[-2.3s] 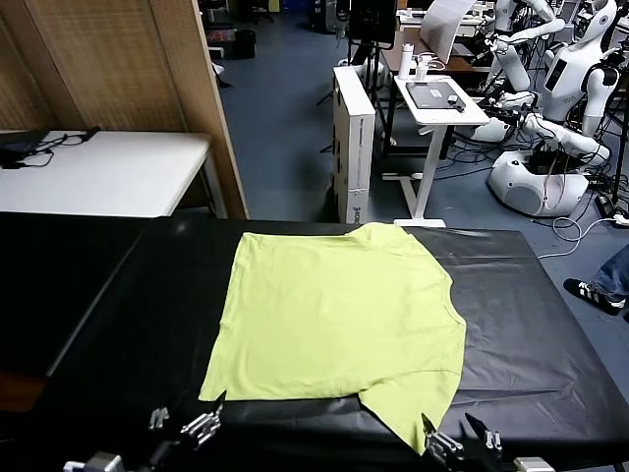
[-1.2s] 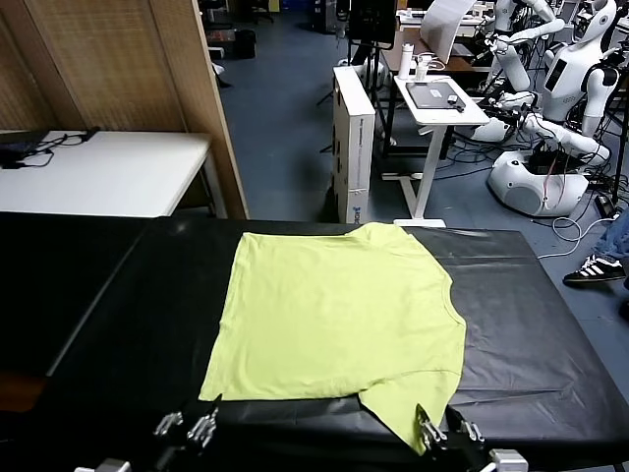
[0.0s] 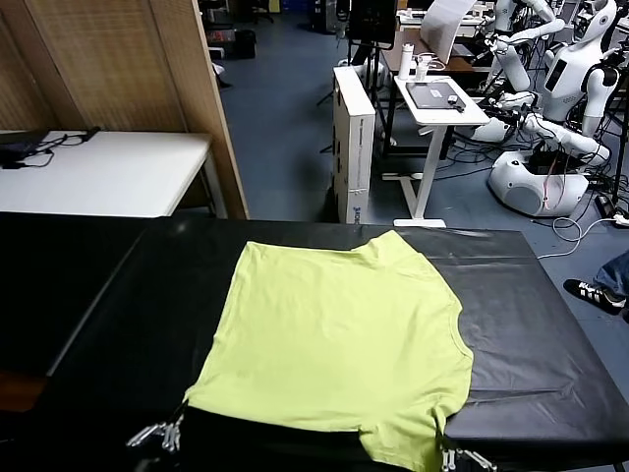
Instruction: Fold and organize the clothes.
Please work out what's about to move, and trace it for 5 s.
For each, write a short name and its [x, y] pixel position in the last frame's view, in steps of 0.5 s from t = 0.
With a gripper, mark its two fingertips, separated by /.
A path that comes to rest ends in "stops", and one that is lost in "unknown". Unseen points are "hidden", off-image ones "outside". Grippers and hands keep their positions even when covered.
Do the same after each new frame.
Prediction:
lime green T-shirt: [341, 344] [343, 330] [343, 314] [341, 306] stops
robot's left gripper: [187, 393]/[191, 393] [191, 353]/[195, 353] [204, 327]/[207, 327] [207, 319]/[211, 319] [211, 317]/[215, 318] [219, 315]/[222, 315] [206, 312]/[219, 312] [187, 331]/[226, 331] [193, 342]/[231, 342] [210, 344]/[222, 344] [208, 347]/[211, 347]
robot's right gripper: [442, 419]/[438, 419] [444, 380]/[440, 380] [442, 342]/[439, 342] [435, 321]/[431, 321] [434, 315]/[431, 315] [434, 315]/[431, 315] [443, 314]/[426, 314] [478, 334]/[438, 340] [484, 353]/[445, 359] [468, 360]/[455, 362] [462, 366]/[458, 366]

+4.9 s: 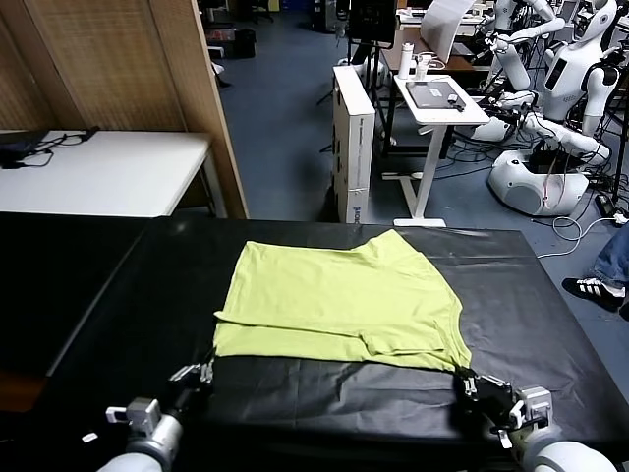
lime green T-shirt: [341, 304] [329, 317] [316, 329] stops
robot's left gripper: [212, 347]/[215, 347] [186, 360]/[190, 360] [169, 381]/[173, 381] [143, 378]/[186, 380] [170, 306]/[206, 304] [189, 282]/[221, 281] [197, 257]/[227, 256] [206, 257]/[235, 255] [207, 261]/[237, 259] [213, 263]/[235, 262] [224, 264]/[229, 264]
robot's right gripper: [461, 363]/[457, 364] [452, 377]/[449, 378] [445, 384]/[441, 385] [467, 372]/[425, 383] [460, 309]/[423, 317] [433, 266]/[400, 272] [417, 251]/[387, 257] [414, 256]/[384, 262] [409, 258]/[379, 264] [403, 262]/[379, 267] [393, 266]/[390, 266]

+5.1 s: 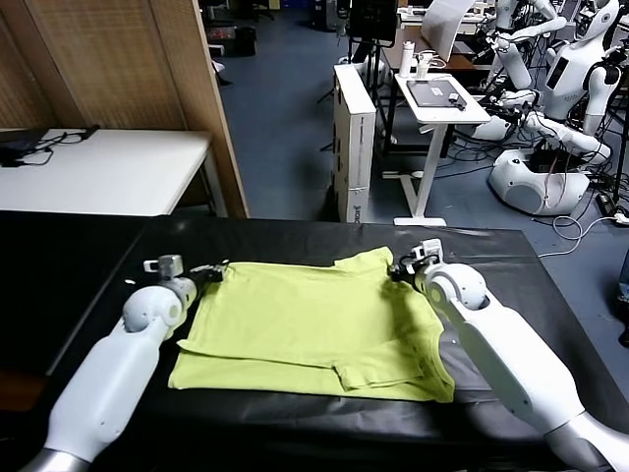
lime green T-shirt: [316, 329] [314, 328] [314, 333] [313, 349] stops
robot's left gripper: [224, 264]/[228, 264] [215, 259]/[220, 259] [207, 273]/[213, 273] [205, 306]/[211, 307] [206, 331]/[212, 332] [190, 339]/[196, 339] [184, 351]/[202, 352] [160, 334]/[198, 335] [182, 313]/[217, 313] [188, 312]/[221, 311] [188, 311]/[221, 309]
robot's right gripper: [392, 265]/[390, 266] [392, 252]/[389, 253] [407, 263]/[404, 264] [412, 308]/[409, 310] [410, 330]/[407, 332] [414, 337]/[412, 339] [412, 347]/[409, 349] [435, 323]/[400, 340] [445, 301]/[410, 309] [438, 307]/[405, 313] [439, 307]/[405, 312]

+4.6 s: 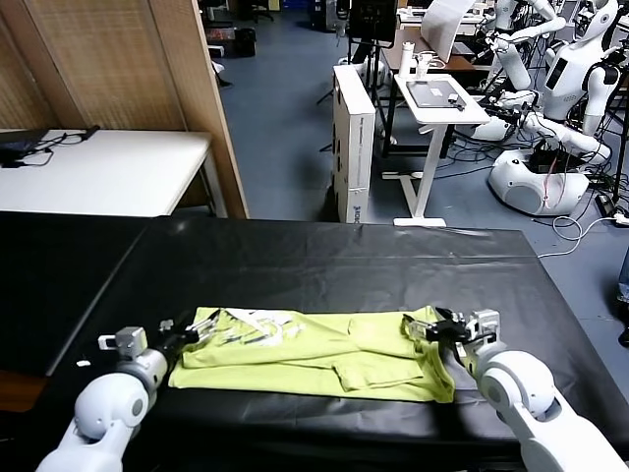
lime green T-shirt: [313, 353] [313, 353] [311, 351] [310, 349] [310, 349] [310, 349] [310, 349] [310, 349] [310, 349] [303, 349] [268, 350]
robot's left gripper: [187, 312]/[221, 311] [190, 312]/[223, 310] [206, 311]/[211, 311] [200, 309]/[204, 309] [170, 312]/[205, 311] [163, 336]/[193, 333] [171, 342]/[199, 338] [179, 348]/[206, 344] [189, 350]/[215, 345] [200, 351]/[208, 350] [181, 351]/[185, 350]
robot's right gripper: [439, 307]/[405, 312] [438, 307]/[405, 312] [424, 308]/[418, 308] [422, 309]/[416, 309] [441, 286]/[408, 291] [471, 275]/[434, 283] [478, 284]/[440, 291] stops

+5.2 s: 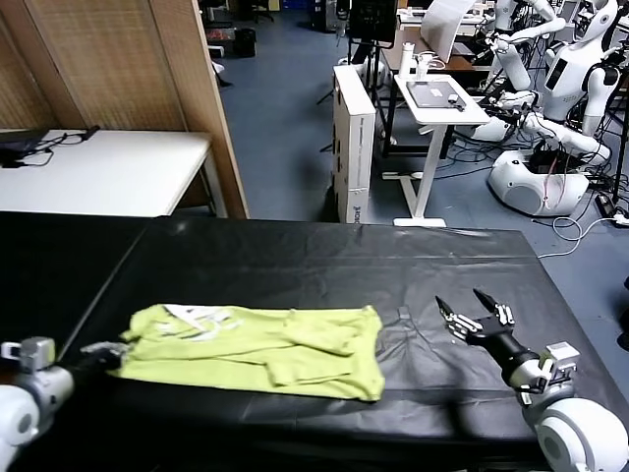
lime green T-shirt: [254, 350] [252, 347] [282, 347] [287, 348] [292, 349] stops
robot's left gripper: [148, 342]/[152, 342] [160, 324]/[165, 324] [247, 329]/[252, 329] [298, 330]/[303, 330] [315, 335]/[319, 335] [326, 343]/[330, 343] [328, 347]/[348, 346] [291, 332]/[323, 329] [261, 333]/[295, 329] stops
robot's right gripper: [478, 288]/[440, 294] [480, 296]/[441, 301] [493, 308]/[453, 312] [495, 311]/[455, 315] [492, 314]/[452, 318] [490, 316]/[450, 320] [476, 315]/[437, 322] [421, 311]/[386, 329] [356, 354]/[330, 394] [349, 371]/[331, 412] [344, 376]/[330, 412]

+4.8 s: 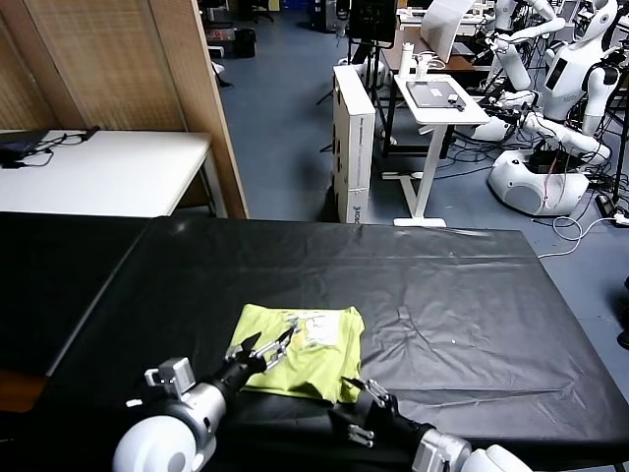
lime green T-shirt: [296, 352] [296, 352] [296, 352] [296, 352] [296, 352] [296, 352] [296, 352] [290, 350] [228, 335] [170, 316] [240, 330]
robot's left gripper: [260, 334]/[294, 330] [260, 335]/[294, 331] [260, 333]/[294, 330] [239, 318]/[276, 319] [231, 323]/[265, 320] [225, 336]/[257, 330] [229, 342]/[260, 334] [248, 338]/[256, 336] [204, 321]/[209, 320] [134, 277]/[140, 278] [281, 320]/[286, 320]
robot's right gripper: [346, 371]/[330, 409] [339, 386]/[333, 401] [352, 386]/[350, 390] [382, 364]/[354, 398] [427, 325]/[391, 341] [442, 311]/[404, 325] [441, 310]/[403, 324] [439, 310]/[401, 325] [441, 312]/[403, 325] [433, 319]/[396, 332] [423, 330]/[386, 343]

